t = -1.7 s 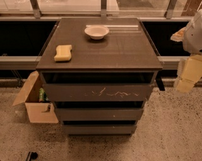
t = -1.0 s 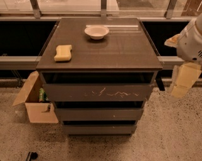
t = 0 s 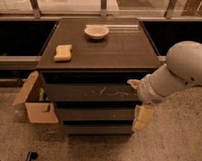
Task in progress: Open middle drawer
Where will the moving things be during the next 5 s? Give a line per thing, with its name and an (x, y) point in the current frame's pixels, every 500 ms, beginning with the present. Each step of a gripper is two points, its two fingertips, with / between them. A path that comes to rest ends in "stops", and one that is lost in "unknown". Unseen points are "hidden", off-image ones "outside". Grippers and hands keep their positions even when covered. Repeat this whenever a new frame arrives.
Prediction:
robot gripper: (127, 82)/(135, 131) (126, 86)/(135, 133) (125, 93)/(135, 138) (123, 102)/(133, 144) (121, 111)/(131, 150) (121, 111)/(132, 149) (123, 110)/(133, 145) (126, 108)/(134, 140) (126, 106)/(134, 136) (126, 104)/(133, 134) (126, 102)/(132, 133)

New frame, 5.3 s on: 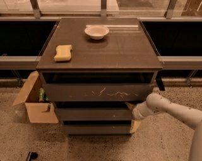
dark gray drawer: (99, 113) (99, 113) (99, 114) (99, 115) (99, 117) (99, 117) (99, 117) (99, 118) (98, 120) (99, 123) (99, 124)
robot gripper: (125, 103)/(131, 133) (123, 105)/(128, 132) (121, 108)/(123, 125) (120, 112)/(122, 121) (119, 113)/(123, 127) (119, 111)/(127, 134) (119, 109)/(130, 141) (118, 117)/(126, 139) (119, 123)/(121, 132) (119, 129)/(122, 136) (120, 130)/(122, 138)

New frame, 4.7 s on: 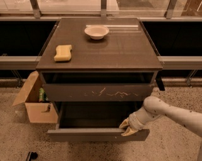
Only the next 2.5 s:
dark gray drawer: (99, 122) (99, 125) (98, 126) (98, 128) stops
robot gripper: (119, 127)/(122, 135) (120, 132)/(122, 140) (120, 135)/(122, 143) (119, 138)/(122, 145) (120, 138)/(122, 146) (118, 130)/(130, 154)

